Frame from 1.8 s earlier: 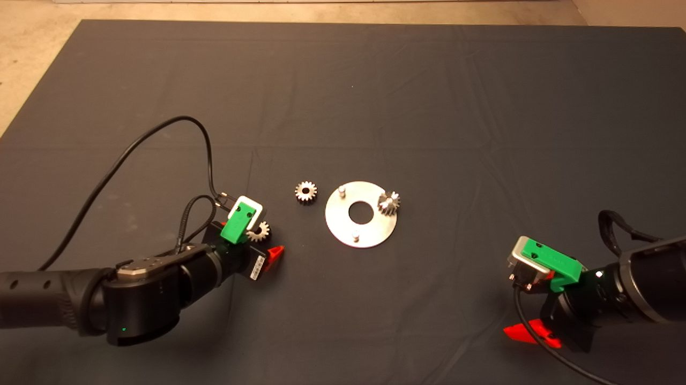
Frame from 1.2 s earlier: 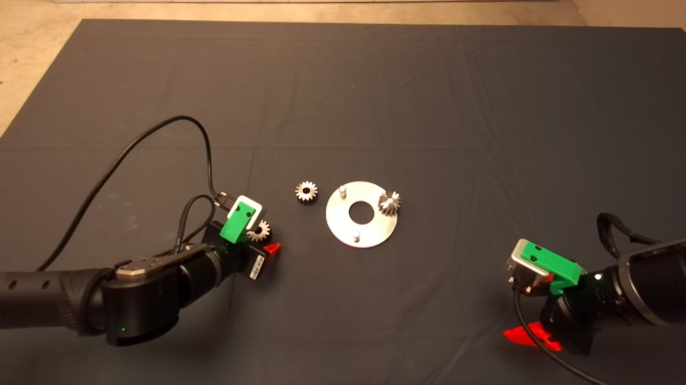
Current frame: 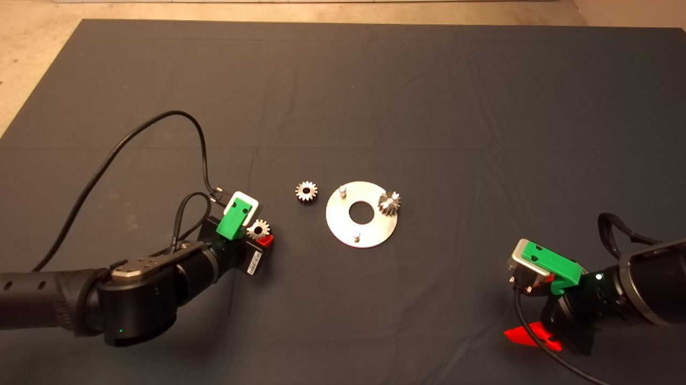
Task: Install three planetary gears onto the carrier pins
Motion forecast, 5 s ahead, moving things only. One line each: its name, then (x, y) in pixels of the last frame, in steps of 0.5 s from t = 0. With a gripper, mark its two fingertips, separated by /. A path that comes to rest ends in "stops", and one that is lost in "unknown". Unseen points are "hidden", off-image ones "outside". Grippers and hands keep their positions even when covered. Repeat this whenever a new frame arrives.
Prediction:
silver gear: (258, 231) (258, 231) (258, 231) (258, 231) (258, 231) (258, 231) (259, 230) (256, 231) (261, 236) (280, 246) (302, 246)
robot's left gripper: (248, 225)/(268, 235) (252, 224)/(269, 233) (252, 223)/(269, 232) (251, 222)/(270, 233) (253, 225)/(272, 236) (252, 226)/(272, 237) (253, 227)/(269, 236) (252, 227)/(265, 235) (257, 234)/(269, 241) (266, 244)/(277, 252) (312, 244)/(323, 253)
robot's right gripper: (509, 330)/(525, 294) (511, 329)/(527, 294) (511, 330)/(527, 294) (511, 330)/(527, 294) (512, 329)/(528, 294) (514, 329)/(530, 294) (516, 329)/(532, 294) (516, 329)/(533, 294) (534, 327)/(552, 293) (546, 326)/(564, 293) (545, 326)/(564, 293)

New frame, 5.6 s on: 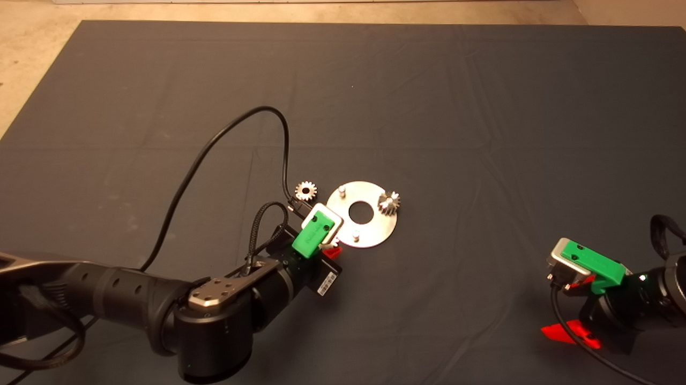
silver gear: (329, 241) (344, 240) (350, 238) (352, 236) stops
robot's left gripper: (322, 235)/(333, 243) (337, 235)/(348, 244) (336, 230)/(347, 238) (346, 229)/(357, 236) (351, 229)/(361, 236) (352, 228)/(362, 235) (354, 227)/(363, 234) (354, 227)/(364, 235) (354, 227)/(364, 235) (352, 226)/(366, 236) (352, 225)/(369, 238)

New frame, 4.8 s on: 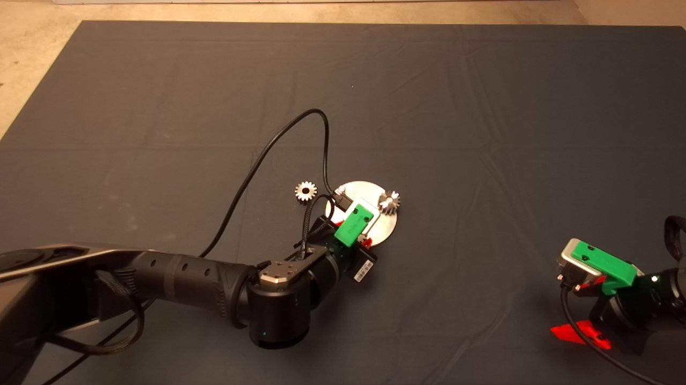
robot's left gripper: (352, 226)/(368, 238) (353, 225)/(370, 238) (353, 225)/(373, 241) (347, 227)/(372, 246) (326, 207)/(351, 226) (303, 197)/(328, 215) (302, 189)/(325, 205) (297, 187)/(320, 202) (294, 185)/(316, 199) stops

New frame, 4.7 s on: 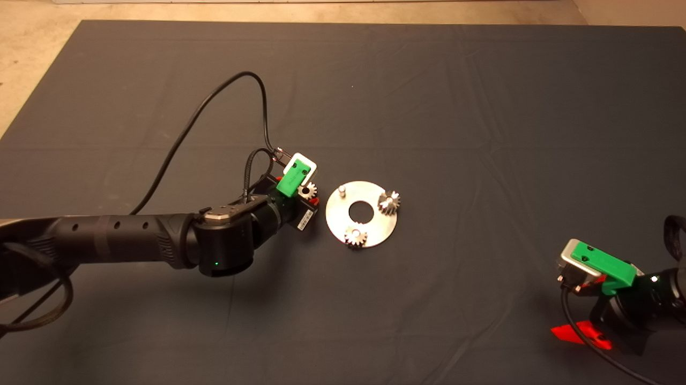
silver gear: (307, 192) (307, 192) (308, 192) (308, 192) (308, 191) (308, 191) (307, 191) (307, 191) (310, 187) (314, 181) (324, 182)
robot's left gripper: (292, 183)/(314, 198) (292, 183)/(314, 198) (293, 186)/(314, 201) (294, 186)/(316, 200) (298, 186)/(316, 198) (301, 188)/(315, 197) (302, 188)/(314, 196) (303, 190)/(312, 196) (307, 201)/(315, 206) (308, 183)/(317, 189) (323, 187)/(332, 193)

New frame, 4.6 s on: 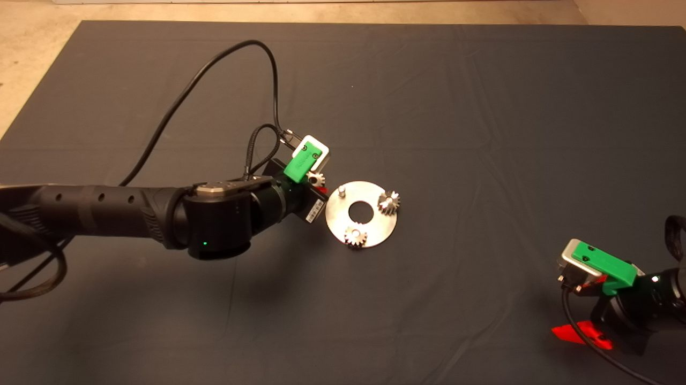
silver gear: (315, 180) (327, 183) (337, 186) (337, 185) (337, 185) (338, 187) (347, 187) stops
robot's left gripper: (312, 180)/(321, 187) (329, 188)/(337, 194) (331, 184)/(340, 190) (331, 184)/(339, 190) (333, 184)/(340, 190) (333, 184)/(341, 190) (343, 185)/(351, 191) (343, 182)/(351, 188) stops

